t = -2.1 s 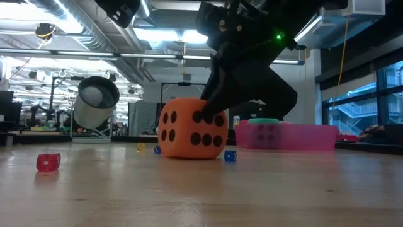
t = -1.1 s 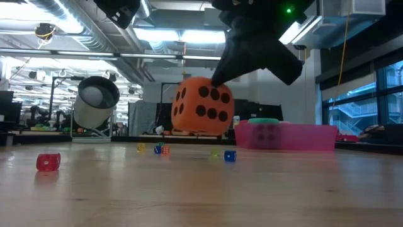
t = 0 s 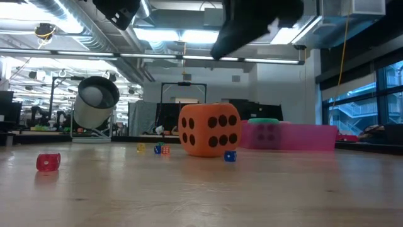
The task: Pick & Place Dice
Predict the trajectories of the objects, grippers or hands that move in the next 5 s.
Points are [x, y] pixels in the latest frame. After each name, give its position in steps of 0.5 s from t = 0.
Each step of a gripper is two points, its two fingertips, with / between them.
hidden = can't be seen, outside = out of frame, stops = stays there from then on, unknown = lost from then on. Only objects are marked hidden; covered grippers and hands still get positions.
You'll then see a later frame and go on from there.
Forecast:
small yellow-green die: hidden hidden hidden hidden [222, 153] [232, 152] [262, 148] [273, 149] stops
robot's right gripper: [216, 57]/[213, 54] [224, 77]/[210, 61] [220, 108]/[207, 86] [220, 128]/[208, 104] [221, 143]/[210, 119] [222, 140]/[215, 126] [223, 137]/[216, 124] [224, 124]/[219, 114] [223, 113]/[221, 110] [223, 111]/[223, 111] [225, 103]/[225, 103]

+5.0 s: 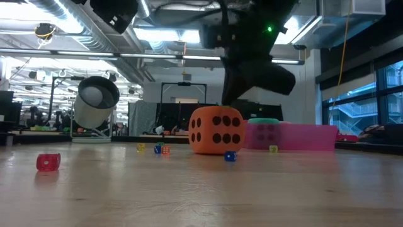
large orange foam die: [217, 130] [217, 131] [217, 131] [217, 131] [217, 131] [217, 131] [217, 131] [214, 131] [209, 131] [207, 131] [206, 131]
robot's left gripper: [146, 16]/[135, 1] [146, 16]/[135, 1] [150, 37]/[144, 29] [157, 72]/[153, 71] [181, 100]/[180, 100] [187, 110]/[188, 109] [187, 114]/[188, 113] [188, 118]/[190, 117] [186, 120]/[187, 118] stops
robot's right gripper: [225, 103]/[225, 103] [226, 90]/[226, 90] [233, 81]/[234, 78] [263, 114]/[262, 100] [270, 114]/[275, 114] [263, 122]/[267, 122] [250, 125]/[252, 125] [224, 137]/[227, 136] [217, 131]/[220, 131] [214, 130]/[215, 131] [214, 129]/[215, 131]

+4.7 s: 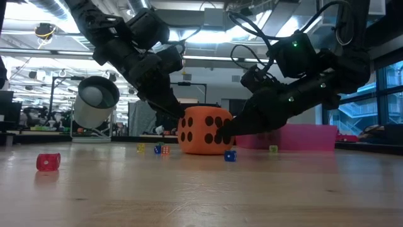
large orange foam die: [206, 131] [206, 131] [204, 125] [204, 113] [205, 110] [207, 112] [207, 114] [207, 125] [206, 127] [206, 129] [207, 130]
robot's left gripper: [186, 120]/[186, 118] [186, 121]/[186, 119] [183, 120]/[183, 118] [179, 107]/[179, 104] [179, 107]/[179, 105] [179, 107]/[179, 105] [179, 107]/[179, 105] [179, 107]/[179, 105] [179, 108]/[179, 105] [179, 111]/[179, 108] [180, 118]/[181, 115]
robot's right gripper: [214, 129]/[215, 131] [214, 130]/[215, 131] [214, 128]/[214, 129] [214, 108]/[215, 109] [218, 106]/[219, 107] [222, 105]/[223, 106] [223, 107]/[223, 107] [226, 119]/[226, 119] [229, 126]/[229, 126] [231, 127]/[230, 128] [232, 127]/[231, 130]

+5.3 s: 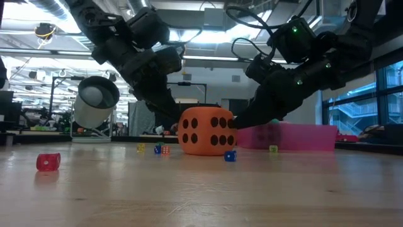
large orange foam die: [208, 131] [208, 131] [205, 131] [205, 131] [204, 131] [203, 131] [203, 125] [202, 112] [201, 102] [201, 109] [202, 112]
robot's left gripper: [182, 120]/[182, 117] [187, 128]/[187, 126] [186, 130]/[186, 127] [186, 130]/[186, 127] [187, 129]/[187, 126] [187, 129]/[186, 127] [186, 129]/[186, 127] [185, 121]/[184, 119] [186, 120]/[185, 118] [183, 121]/[182, 118] [181, 119]/[181, 115]
robot's right gripper: [231, 126]/[229, 129] [222, 138]/[222, 139] [218, 132]/[216, 134] [220, 130]/[216, 133] [220, 130]/[216, 133] [217, 132]/[213, 133] [216, 132]/[213, 133] [213, 98]/[212, 99] [213, 86]/[213, 86] [216, 92]/[216, 92] [224, 105]/[224, 105]

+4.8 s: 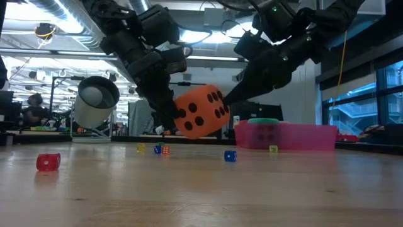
large orange foam die: [201, 112] [203, 113] [205, 119] [211, 119] [227, 108] [242, 97] [250, 107] [195, 115] [173, 127] [204, 124] [219, 123]
small orange die: [166, 150] [166, 150] [166, 150] [166, 150] [166, 150] [166, 150] [166, 150] [166, 150] [166, 150] [154, 150] [147, 150]
large green foam die: [263, 133] [263, 133] [263, 133] [263, 133] [263, 133] [263, 133] [255, 133] stops
robot's left gripper: [181, 120]/[181, 116] [186, 116]/[186, 111] [187, 117]/[186, 113] [193, 126]/[191, 124] [200, 112]/[199, 111] [234, 105]/[234, 104] [234, 98]/[234, 96] [258, 53]/[259, 51] [231, 60]/[231, 59] [201, 81]/[201, 78] [181, 61]/[180, 57]
robot's right gripper: [222, 103]/[222, 103] [228, 111]/[228, 111] [230, 120]/[230, 120] [231, 120]/[231, 120] [236, 98]/[236, 98] [241, 70]/[241, 70] [265, 100]/[265, 100] [272, 100]/[272, 100] [265, 69]/[265, 69] [257, 67]/[258, 71] [247, 45]/[245, 53]

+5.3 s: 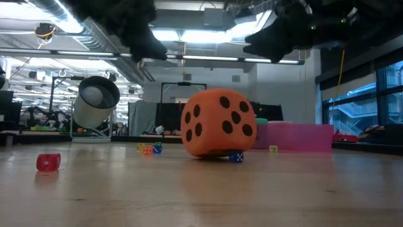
large orange foam die: [219, 124] [218, 124] [217, 124] [196, 124] [175, 125] [168, 126] [182, 128] [195, 130] [205, 130] [216, 130] [226, 131]
small blue die: [236, 157] [236, 157] [236, 157] [172, 157] [108, 157] [70, 156] stops
robot's left gripper: [166, 54]/[165, 48] [159, 62]/[157, 53] [163, 83]/[159, 75] [161, 89]/[157, 81] [157, 95]/[154, 88] [142, 74]/[139, 66] [129, 114]/[126, 108] [171, 122]/[169, 119] [191, 127]/[189, 123] [186, 129]/[184, 126] [176, 96]/[173, 93]
robot's right gripper: [245, 39]/[243, 49] [236, 46]/[229, 58] [234, 24]/[218, 47] [209, 76]/[206, 82] [202, 115]/[202, 116] [196, 98]/[195, 99] [192, 94]/[192, 94] [209, 85]/[209, 85] [215, 55]/[213, 60] [230, 7]/[215, 55] outside/[210, 39]

